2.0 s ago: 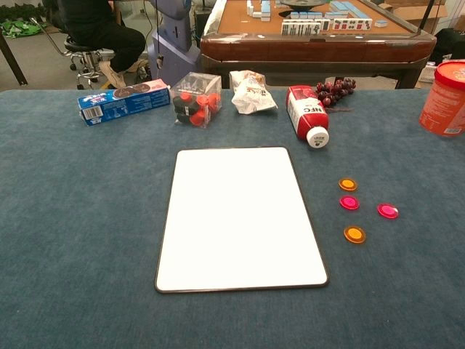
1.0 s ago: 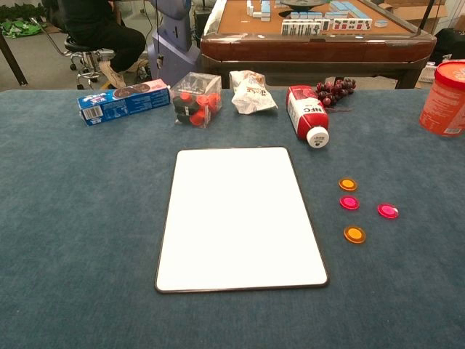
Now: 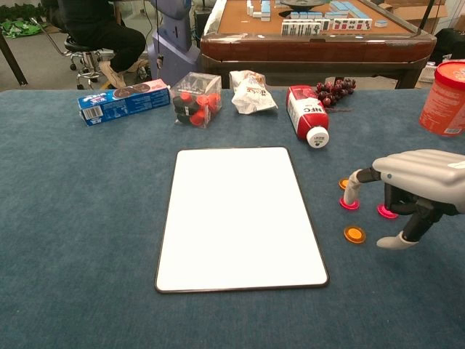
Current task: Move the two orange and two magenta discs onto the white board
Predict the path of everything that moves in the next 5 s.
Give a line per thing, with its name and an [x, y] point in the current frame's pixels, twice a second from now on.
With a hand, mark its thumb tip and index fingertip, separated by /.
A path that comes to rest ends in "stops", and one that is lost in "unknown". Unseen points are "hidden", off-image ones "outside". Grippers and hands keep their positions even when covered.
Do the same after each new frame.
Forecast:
orange disc: [355, 234] [355, 234] [355, 234] [355, 236] [354, 230] [334, 214] [285, 230] [287, 246] stops
robot hand: [379, 244]/[349, 202] [373, 247]/[351, 214] [367, 248]/[349, 221] [363, 246]/[351, 224] [361, 241]/[351, 219] [341, 226]/[331, 204] [294, 240]/[278, 216] [317, 236]/[285, 187] [360, 199]/[346, 177] [362, 186]/[352, 167] [353, 193]/[344, 170]

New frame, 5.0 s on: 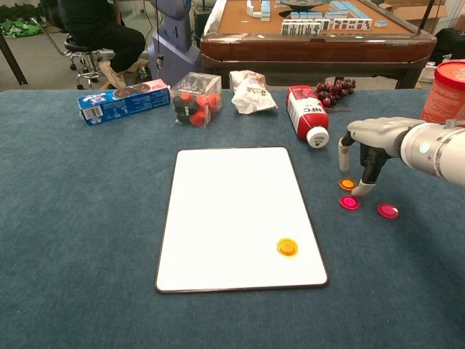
orange disc: [348, 184] [348, 184] [348, 182] [339, 176] [303, 189] [263, 215] [239, 240] [240, 249] stops
robot hand: [353, 193]/[344, 170] [348, 192]/[344, 174] [346, 192]/[343, 175] [337, 187]/[334, 169] [303, 201]/[296, 180] [264, 231]/[255, 207] [242, 252]/[230, 226] [248, 244]/[226, 209] [326, 202]/[308, 172] [347, 204]/[331, 175] [353, 211]/[340, 185]

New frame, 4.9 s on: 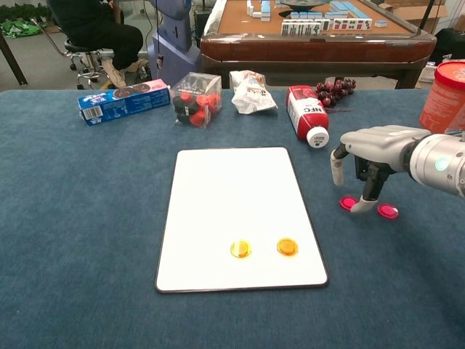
magenta disc: [349, 203] [349, 203] [349, 203] [348, 200] [326, 188] [280, 178] [256, 182] [256, 190] stops
robot hand: [352, 210]/[339, 184] [355, 214]/[343, 190] [353, 214]/[345, 193] [350, 210]/[344, 192] [328, 199]/[322, 180] [282, 189]/[276, 169] [267, 186]/[258, 160] [310, 184]/[296, 156] [374, 199]/[356, 169] [397, 217]/[381, 190] [396, 221]/[384, 199]

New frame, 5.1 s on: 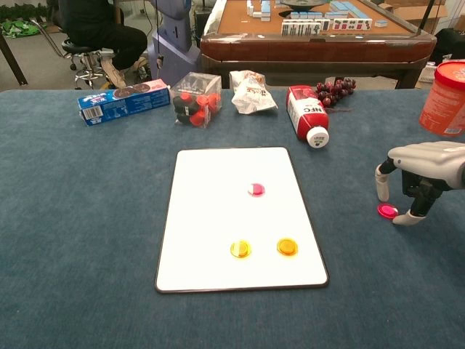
magenta disc: [388, 211] [387, 211] [360, 190] [288, 164] [240, 172] [225, 179] [220, 186] [218, 194] stops
robot hand: [395, 221]/[384, 200] [390, 220]/[381, 202] [362, 199]/[355, 181] [290, 173]/[284, 156] [242, 181]/[238, 165] [227, 187]/[224, 171] [221, 191]/[214, 170] [227, 189]/[213, 159] [279, 160]/[262, 125] [338, 129]/[319, 93] outside

